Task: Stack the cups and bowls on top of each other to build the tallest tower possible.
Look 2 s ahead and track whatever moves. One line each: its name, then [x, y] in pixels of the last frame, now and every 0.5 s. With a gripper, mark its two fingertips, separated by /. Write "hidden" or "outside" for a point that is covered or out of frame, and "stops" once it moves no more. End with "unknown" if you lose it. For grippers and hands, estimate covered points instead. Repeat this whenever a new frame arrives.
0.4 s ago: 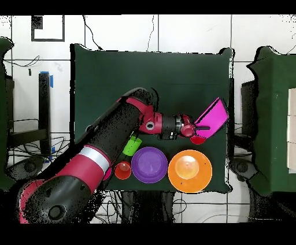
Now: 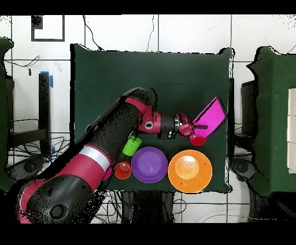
pink bowl: [209, 118] [205, 119] [201, 121] [199, 124] [198, 124]
red cup: [198, 138] [198, 140] [201, 143] stops
gripper: [207, 124]/[207, 124] [205, 122]/[205, 122] [203, 123]/[203, 123] [201, 125]/[201, 125] [200, 124]/[200, 124]

